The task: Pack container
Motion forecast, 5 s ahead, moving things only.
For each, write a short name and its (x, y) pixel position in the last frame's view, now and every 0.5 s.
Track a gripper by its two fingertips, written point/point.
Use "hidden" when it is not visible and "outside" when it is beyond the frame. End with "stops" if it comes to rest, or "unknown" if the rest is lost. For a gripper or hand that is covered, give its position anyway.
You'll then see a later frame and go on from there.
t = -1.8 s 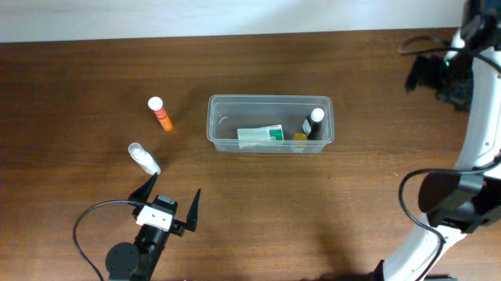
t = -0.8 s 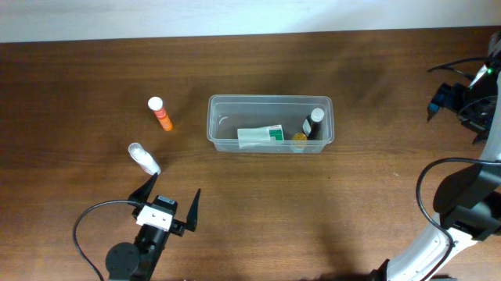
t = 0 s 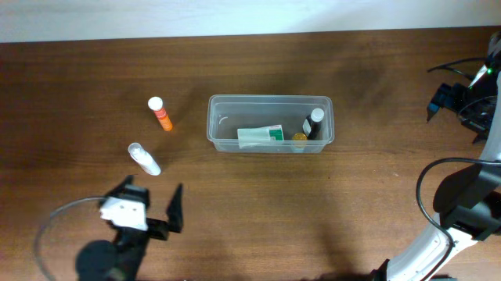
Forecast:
white spray bottle: (144, 158) (144, 158) (144, 158) (144, 158) (144, 158) (144, 158) (144, 159) (143, 160) (141, 163) (138, 155) (136, 135)
robot's left gripper: (135, 176)/(180, 184) (108, 171)/(156, 165) (106, 174)/(149, 151) (109, 180)/(141, 149) (119, 168)/(148, 140) (124, 173)/(154, 147) (124, 176)/(154, 152) (133, 169)/(146, 158) (136, 167)/(144, 160) (137, 166)/(146, 159) (124, 134)/(135, 126)

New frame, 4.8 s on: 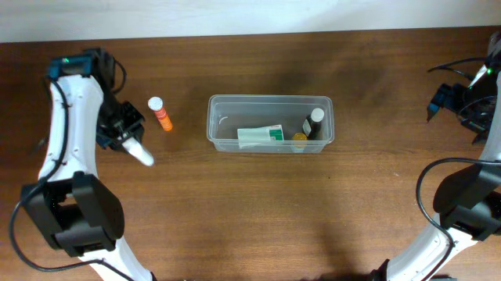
white spray bottle: (136, 149) (143, 120) (202, 102) (262, 87) (278, 103) (287, 111) (288, 115) (288, 117) (288, 118) (291, 117) (291, 114)
robot's left gripper: (130, 152)/(140, 145) (131, 122)/(142, 114) (190, 101)/(203, 97) (249, 88)/(261, 87) (271, 102)/(282, 102) (282, 108)/(293, 109) (281, 114)/(292, 114) (281, 115)/(291, 116) (282, 115)/(293, 116) (283, 114)/(303, 115) (287, 106)/(307, 108)

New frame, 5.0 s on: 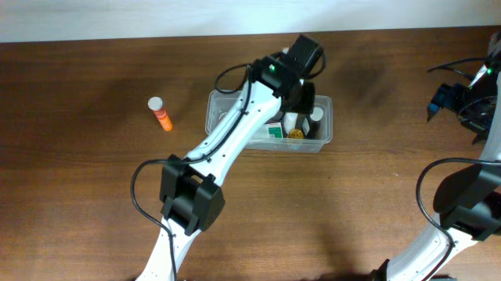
orange tube with white cap: (160, 114) (160, 114) hidden (160, 114) (160, 114) (160, 114) (160, 114) (160, 114) (160, 114) (159, 115) (176, 101)
robot's left gripper: (287, 104)/(308, 106) (246, 83)/(290, 88) (180, 62)/(227, 59) (137, 106)/(181, 96) (120, 102)/(160, 90) (133, 103)/(171, 96) (138, 110)/(175, 103) (141, 114)/(176, 108) (151, 112)/(167, 109) (156, 112)/(164, 110) (152, 103)/(161, 101)

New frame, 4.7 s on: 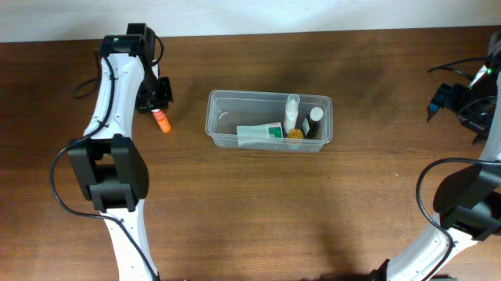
orange tube with white cap: (159, 116) (188, 92) (223, 75) (256, 82) (266, 91) (267, 100) (268, 101) (271, 99) (270, 101) (271, 104) (271, 107)
robot's left gripper: (156, 113)/(164, 112) (150, 80)/(160, 77) (219, 71)/(229, 71) (251, 77)/(261, 79) (261, 88)/(270, 89) (261, 96)/(270, 97) (263, 99)/(271, 101) (263, 102)/(271, 103) (265, 99)/(273, 100) (265, 104)/(274, 106) (264, 105)/(274, 107)

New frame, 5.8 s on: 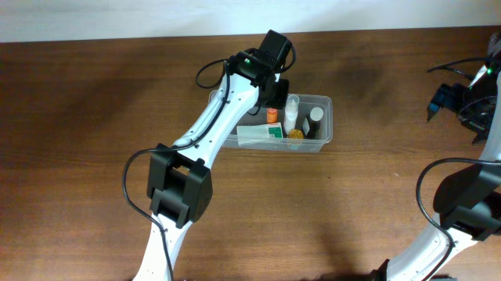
robot's left gripper: (266, 99)/(282, 101) (265, 83)/(289, 87) (215, 63)/(258, 65) (152, 70)/(203, 72) (115, 180)/(171, 193) (112, 198)/(168, 215) (137, 183)/(186, 206) (141, 184)/(186, 202) (154, 180)/(196, 197) (157, 173)/(199, 191) (156, 170)/(198, 185)

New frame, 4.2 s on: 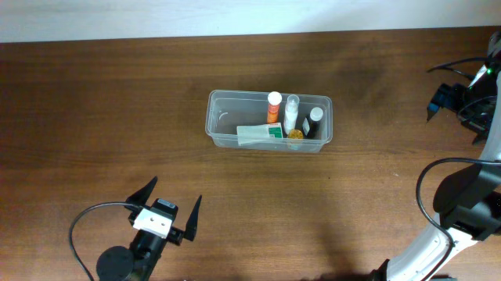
robot's left gripper: (158, 179)/(199, 196) (156, 170)/(199, 187) (154, 174)/(195, 187) (148, 175)/(189, 185) stops
robot's right gripper: (429, 120)/(469, 140) (429, 120)/(469, 140) (429, 120)/(469, 140) (429, 120)/(469, 140) (429, 120)/(469, 140) (429, 120)/(469, 140) (429, 120)/(469, 140) (429, 120)/(469, 140) (447, 110)/(492, 133) (418, 110)/(472, 124) (425, 132)/(486, 142)

